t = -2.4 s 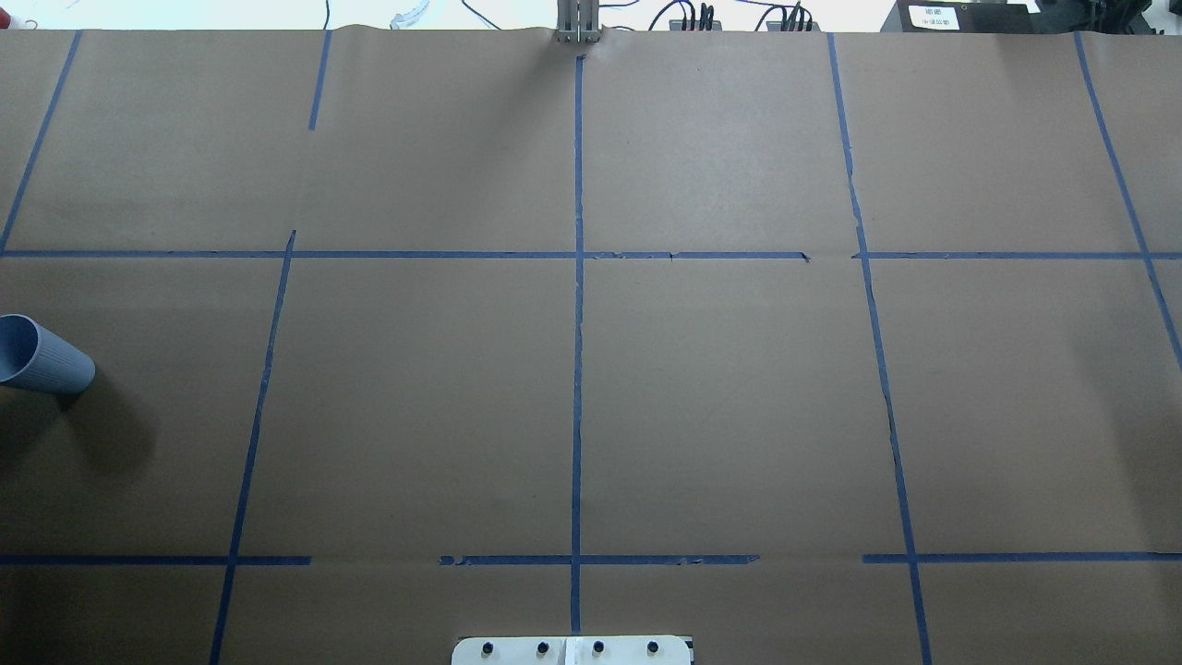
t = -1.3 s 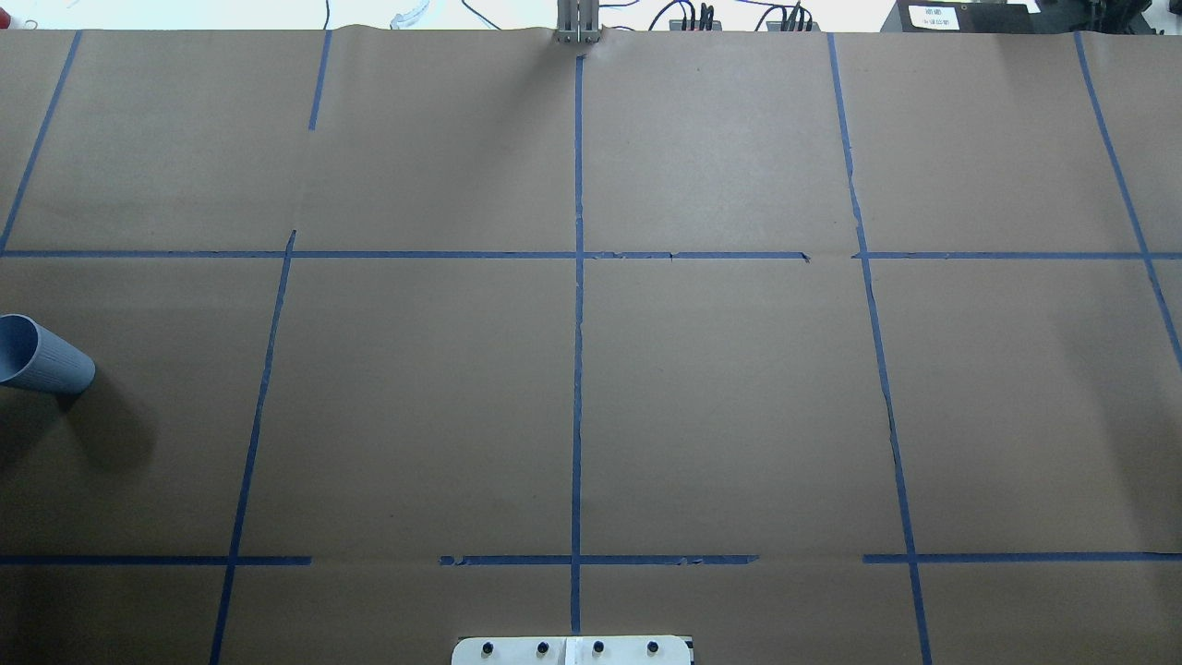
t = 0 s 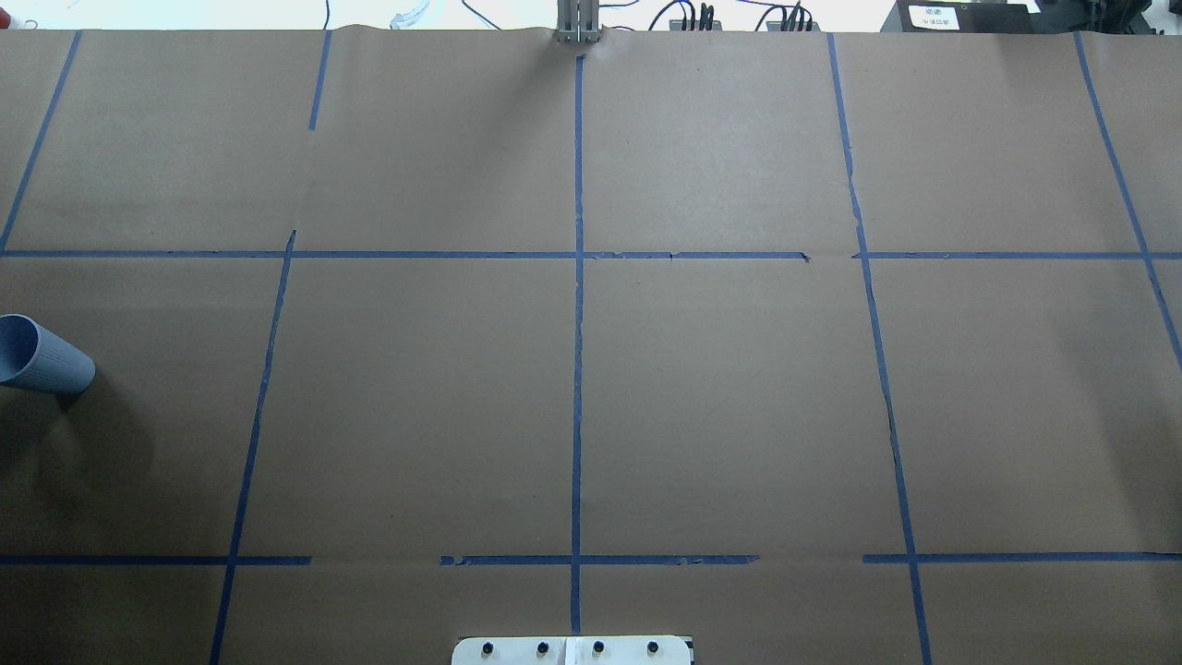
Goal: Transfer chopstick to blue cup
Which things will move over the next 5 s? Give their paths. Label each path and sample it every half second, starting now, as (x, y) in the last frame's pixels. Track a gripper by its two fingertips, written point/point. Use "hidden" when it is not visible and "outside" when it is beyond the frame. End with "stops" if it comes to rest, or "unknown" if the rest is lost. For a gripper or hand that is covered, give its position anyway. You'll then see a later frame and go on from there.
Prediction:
blue cup: (41, 355) (119, 324) (198, 293) (375, 301) (577, 338) stops
robot's left gripper: outside outside/(15, 354) (80, 312)/(85, 311) (355, 295)/(359, 293) (542, 346)/(546, 344) (546, 338)/(549, 336) (543, 345)/(549, 342) (514, 345)/(564, 322) (425, 310)/(501, 280) (390, 303)/(469, 277) (361, 296)/(439, 273)

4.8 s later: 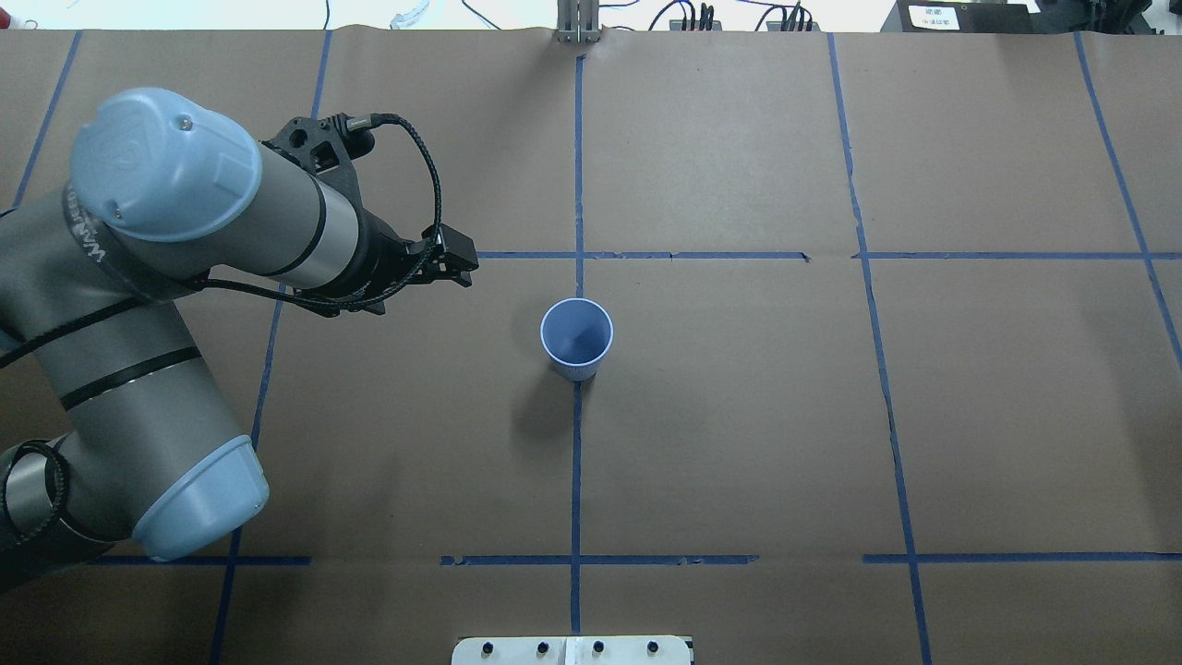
pink chopstick: hidden hidden hidden hidden hidden hidden hidden hidden hidden (1022, 182) (870, 226)
robot's left gripper: (383, 302)/(461, 276) (313, 283)/(393, 267) (243, 264)/(325, 255) (237, 262)/(319, 253) (237, 261)/(319, 252) (238, 263)/(320, 251) (237, 264)/(319, 252) (228, 263)/(311, 251) (215, 256)/(297, 243) stops
robot's right gripper: outside outside outside outside outside outside outside outside outside (1026, 233)/(1031, 229) (811, 293)/(818, 292)

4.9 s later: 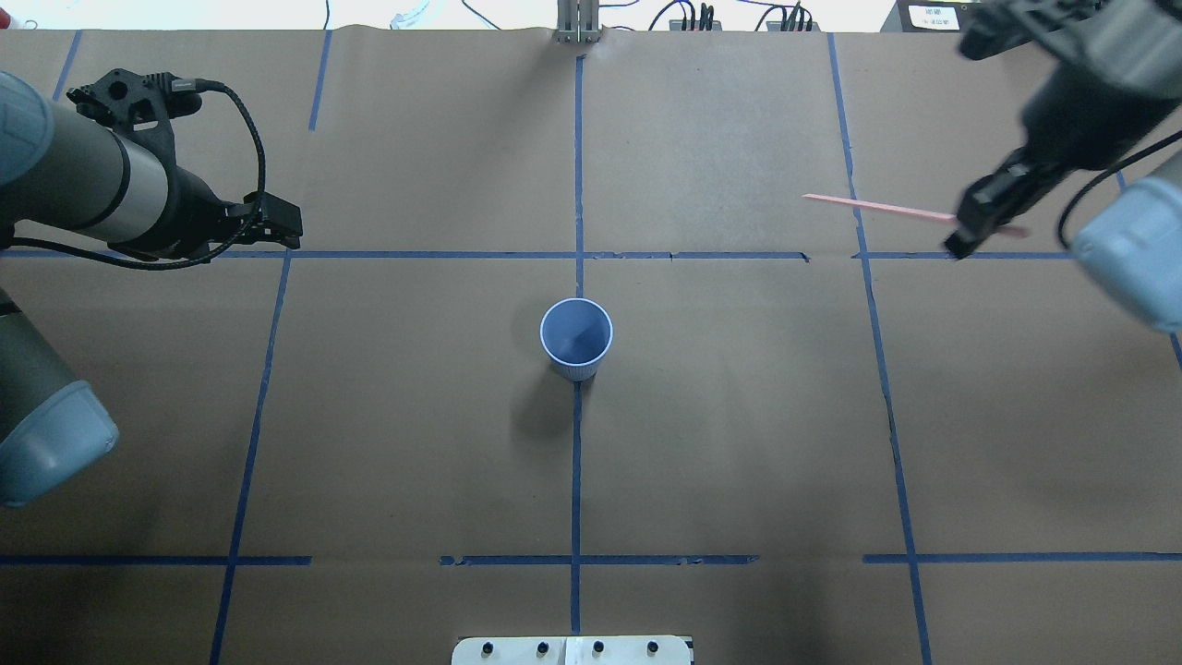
pink chopstick: (916, 214) (706, 267) (634, 296) (602, 351) (597, 359) (583, 356) (570, 360) stops
robot's left gripper: (210, 253)/(292, 240) (209, 254)/(291, 241) (210, 256)/(292, 242) (210, 256)/(292, 242) (210, 256)/(292, 242) (209, 255)/(291, 242) (204, 255)/(286, 242) (130, 253)/(214, 254) outside/(40, 242) outside outside
robot's right gripper: (852, 282)/(859, 280) (697, 315)/(704, 316) (624, 340)/(632, 343) (594, 386)/(602, 389) (587, 397)/(594, 400) (560, 375)/(588, 385) (561, 311)/(629, 341) (714, 192)/(787, 241) (931, 180)/(998, 210) (1151, 199)/outside outside

